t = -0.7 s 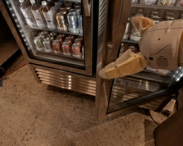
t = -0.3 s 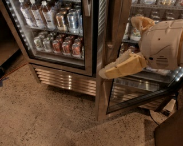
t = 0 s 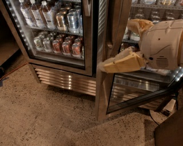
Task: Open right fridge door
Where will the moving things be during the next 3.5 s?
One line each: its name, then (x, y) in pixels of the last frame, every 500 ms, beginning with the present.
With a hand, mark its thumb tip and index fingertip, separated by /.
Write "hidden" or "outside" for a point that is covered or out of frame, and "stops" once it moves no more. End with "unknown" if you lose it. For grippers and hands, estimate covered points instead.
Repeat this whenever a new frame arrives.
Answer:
steel-framed glass fridge door: (140, 53) (140, 53) (140, 53) (140, 53) (140, 53) (141, 54) (146, 57) (147, 55)
five-fingered robot hand: (128, 24)/(99, 66) (127, 24)/(106, 51) (127, 24)/(105, 52) (127, 24)/(101, 62) (129, 24)/(99, 70) (132, 23)/(99, 79) (144, 30)/(96, 98) (152, 27)/(97, 96)

